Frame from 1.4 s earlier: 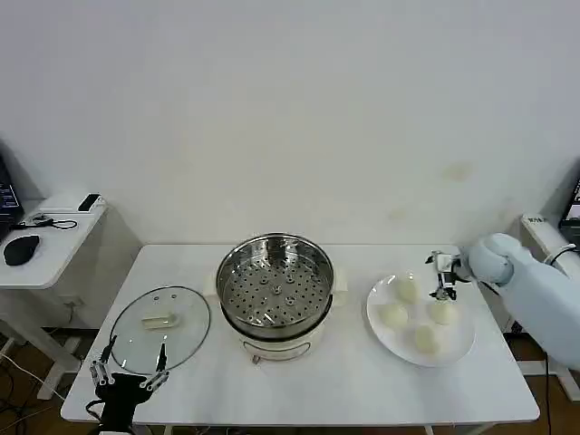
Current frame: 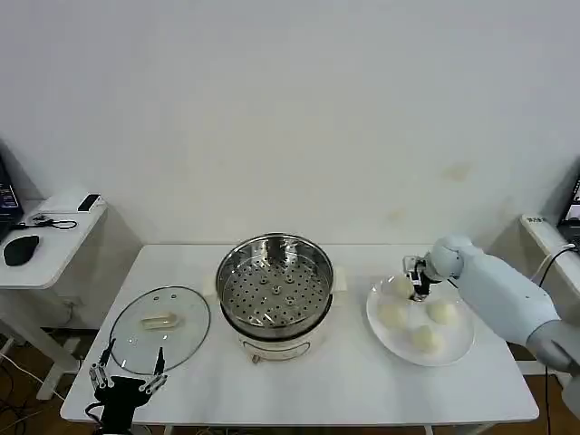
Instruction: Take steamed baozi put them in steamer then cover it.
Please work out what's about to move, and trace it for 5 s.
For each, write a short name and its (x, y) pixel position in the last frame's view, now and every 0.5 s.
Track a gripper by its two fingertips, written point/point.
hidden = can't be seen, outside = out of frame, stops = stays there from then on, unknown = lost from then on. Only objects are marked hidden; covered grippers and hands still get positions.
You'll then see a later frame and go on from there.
white baozi: (405, 287) (382, 263) (359, 238) (336, 213) (308, 233) (279, 253) (272, 258) stops
robot's left gripper: (122, 337)/(163, 344) (126, 335)/(167, 343) (129, 333)/(170, 341) (125, 329)/(166, 337) (116, 330)/(158, 338) (112, 332)/(155, 340) (110, 331)/(153, 338) (118, 328)/(161, 336) (127, 315)/(169, 325) (130, 304)/(172, 315) (129, 306)/(170, 316)
robot's right gripper: (408, 301)/(405, 281) (413, 284)/(409, 263) (382, 242)/(377, 219) (317, 234)/(305, 212) (287, 259)/(269, 243) (283, 267)/(263, 256) (283, 267)/(258, 256) (289, 249)/(263, 234) (355, 248)/(337, 224) (405, 297)/(392, 269) (402, 320)/(392, 292)

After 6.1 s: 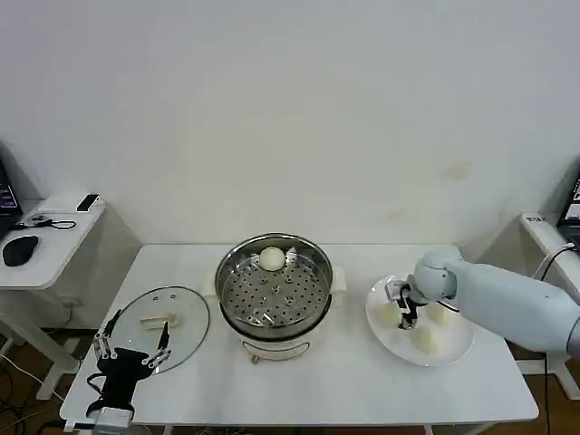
white baozi: (392, 315) (392, 315) (397, 291) (369, 239) (304, 237) (259, 259) (247, 272) (242, 281) stops
robot's left gripper: (128, 309)/(168, 319) (128, 309)/(169, 319) (128, 305)/(169, 316) (127, 297)/(169, 308) (120, 296)/(163, 306) (115, 294)/(158, 304) (115, 295)/(158, 305) (116, 295)/(160, 305) (122, 293)/(165, 303) (134, 294)/(176, 305) (141, 301)/(181, 312)
robot's right gripper: (395, 331)/(387, 307) (397, 327)/(390, 306) (395, 300)/(389, 278) (359, 247)/(356, 224) (292, 252)/(290, 228) (252, 280)/(250, 255) (238, 293)/(237, 269) (242, 294)/(241, 265) (267, 275)/(265, 245) (349, 275)/(343, 244) (415, 311)/(405, 279)

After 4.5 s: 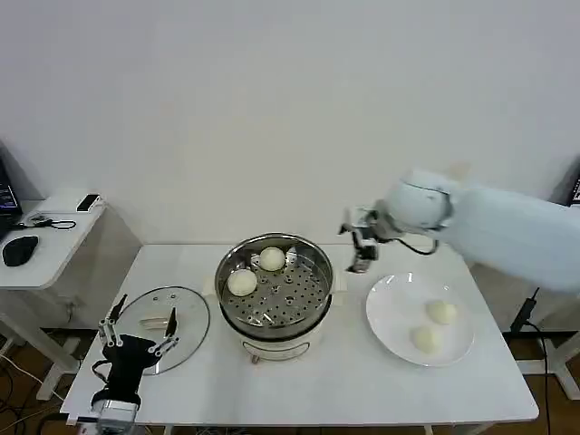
white baozi: (427, 339) (427, 339) (427, 339) (427, 339) (427, 339) (427, 339) (427, 339) (426, 333) (418, 301) (384, 252) (334, 260)
robot's left gripper: (134, 294)/(176, 305) (141, 302)/(181, 313) (141, 307)/(181, 319) (139, 309)/(179, 320) (139, 309)/(178, 320) (140, 309)/(180, 320) (139, 309)/(179, 320) (139, 310)/(179, 321) (143, 307)/(182, 318) (135, 306)/(176, 317) (122, 309)/(164, 319)
robot's right gripper: (354, 277)/(348, 245) (417, 313)/(407, 282) (431, 339)/(421, 308) (434, 351)/(425, 320) (432, 355)/(426, 325) (432, 356)/(429, 332) (429, 353)/(427, 332) (429, 346)/(428, 327) (421, 311)/(419, 292) (385, 260)/(382, 240) (324, 261)/(316, 242)

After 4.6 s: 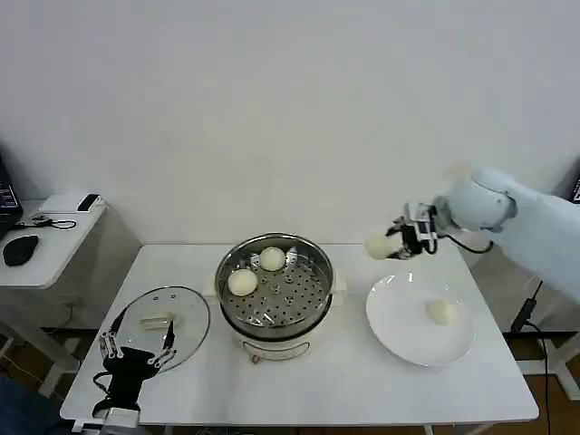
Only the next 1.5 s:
white baozi: (379, 246) (327, 263) (284, 280) (278, 295)
robot's left gripper: (134, 307)/(174, 318) (121, 310)/(162, 319) (115, 312)/(157, 321) (115, 313)/(157, 322)
robot's right gripper: (377, 257)/(374, 237) (317, 265)/(308, 246) (293, 296)/(279, 281) (287, 311)/(272, 297)

